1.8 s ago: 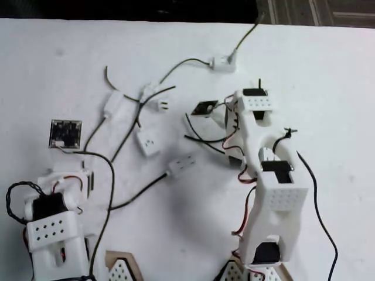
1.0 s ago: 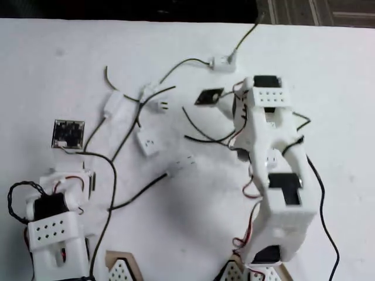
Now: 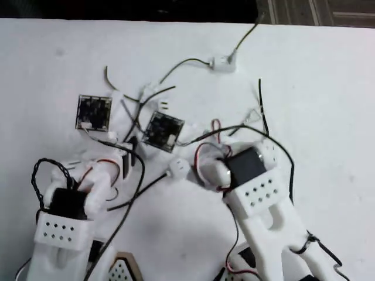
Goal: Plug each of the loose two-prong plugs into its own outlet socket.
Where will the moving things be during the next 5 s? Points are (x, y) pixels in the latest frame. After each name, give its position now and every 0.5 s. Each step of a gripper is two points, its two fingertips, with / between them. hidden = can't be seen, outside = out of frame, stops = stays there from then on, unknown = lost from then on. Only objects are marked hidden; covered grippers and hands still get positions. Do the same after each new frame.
white two-prong plug with black cord: (186, 162) (173, 163) (178, 162) (187, 160) (192, 157) (193, 153) (191, 152) (192, 152) (194, 153) (191, 156) (191, 158)
left gripper: (134, 139)/(125, 137) (151, 156)/(143, 152) (161, 170)/(153, 165) (106, 135)/(98, 135) (81, 161)/(73, 164) (77, 171)/(69, 173) (73, 172)/(65, 175) stops
right gripper: (182, 166)/(188, 157) (169, 166)/(175, 158) (173, 165)/(180, 157) (182, 161)/(190, 155) (185, 158)/(195, 152) (184, 148)/(196, 145) (183, 147)/(195, 144) (184, 147)/(196, 144) (186, 148)/(198, 146) (184, 151)/(196, 148) (184, 153)/(195, 150)

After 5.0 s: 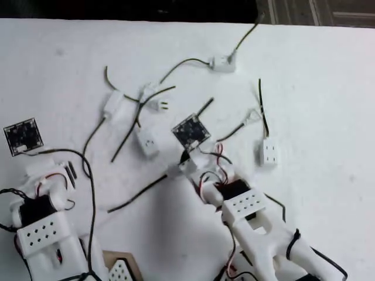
white two-prong plug with black cord: (191, 158) (192, 162) (189, 162) (186, 163) (187, 162) (189, 145) (214, 96) (227, 98) (227, 98) (222, 104) (212, 113)
white outlet socket with black cord: (181, 167) (182, 167) (180, 169) (179, 171) (179, 170) (179, 152) (204, 103) (218, 106) (218, 106) (213, 111) (203, 119)
right gripper: (184, 153)/(195, 150) (186, 157)/(196, 154) (183, 160)/(193, 155) (180, 162)/(190, 156) (182, 164)/(192, 157) (184, 146)/(194, 140) (210, 86)/(221, 83) (226, 61)/(242, 58) (222, 64)/(238, 61) (210, 86)/(226, 80) (193, 114)/(207, 107)

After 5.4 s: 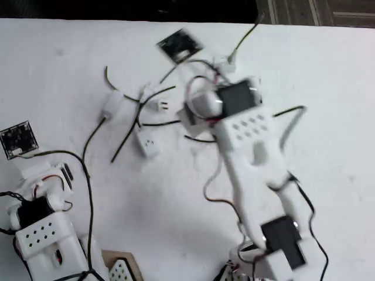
white two-prong plug with black cord: (206, 113) (227, 112) stops
white outlet socket with black cord: (197, 118) (218, 118) stops
white outlet socket with black cord: (113, 105) (113, 105) (113, 105) (113, 105) (113, 105) hidden hidden hidden hidden hidden (156, 186)
left gripper: (70, 174)/(62, 177) (76, 173)/(68, 174) (100, 166)/(86, 161) (108, 143)/(92, 135) (116, 121)/(98, 109) (115, 112)/(102, 102) (119, 117)/(107, 107) (136, 128)/(123, 118) (155, 169)/(144, 158) (165, 193)/(154, 180) (164, 189)/(148, 174)
right gripper: (189, 117)/(202, 109) (234, 153)/(245, 149) (233, 180)/(244, 177) (234, 182)/(244, 179) (234, 183)/(245, 180) (235, 183)/(245, 180) (239, 182)/(250, 180) (246, 179)/(257, 178) stops

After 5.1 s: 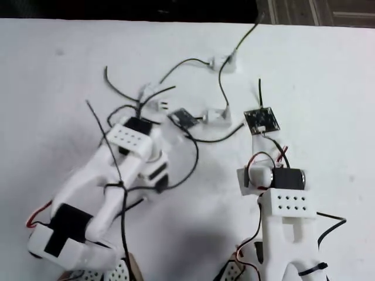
white outlet socket with black cord: (156, 186) (150, 181) stops
white two-prong plug with black cord: (149, 92) (149, 92) (149, 92) (149, 92) (149, 92) (149, 92) hidden hidden (136, 66) (156, 80) (157, 80)
white outlet socket with black cord: hidden (148, 142) (148, 142) (148, 142) (148, 142) (148, 142) (148, 142) (145, 142) (142, 141) (137, 130) (137, 132)
left gripper: (164, 188)/(147, 173) (154, 179)/(138, 164) (126, 174)/(108, 163) (95, 188)/(76, 184) (89, 191)/(70, 188) stops
right gripper: (246, 179)/(257, 177) (246, 179)/(257, 177) (237, 176)/(248, 173) (192, 147)/(205, 140) (160, 120)/(174, 109) (147, 118)/(161, 106) (148, 116)/(156, 107) (162, 99)/(168, 90) (180, 78)/(185, 68) (201, 74)/(204, 64) (230, 119)/(233, 109)

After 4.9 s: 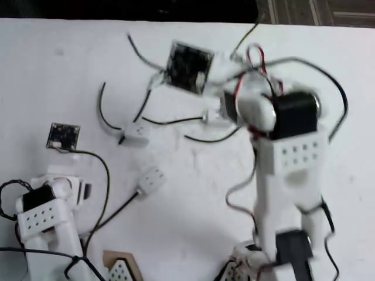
right gripper: (226, 107)/(229, 97) (246, 167)/(248, 157) (244, 184)/(246, 174) (242, 201)/(243, 192) (241, 206)/(242, 196) (240, 206)/(241, 196) (239, 199)/(241, 189) (232, 195)/(239, 187) (232, 197)/(240, 190) (230, 197)/(239, 190) (228, 196)/(237, 189)

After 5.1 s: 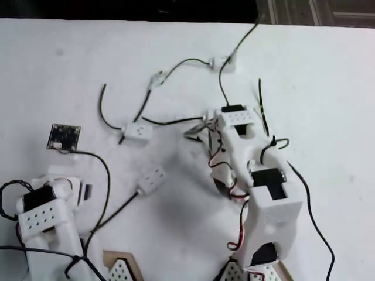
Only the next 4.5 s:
white two-prong plug with black cord: (236, 196) (241, 199) (234, 193) hidden (190, 179) (168, 176) (164, 172) (159, 169) (160, 168) (162, 167)
right gripper: (227, 196)/(236, 189) (232, 196)/(241, 190) (227, 194)/(236, 188) (213, 194)/(221, 187) (180, 174)/(193, 168) (154, 167)/(163, 161) (150, 164)/(160, 158) (146, 161)/(157, 156) (148, 161)/(158, 156) (150, 162)/(161, 156)

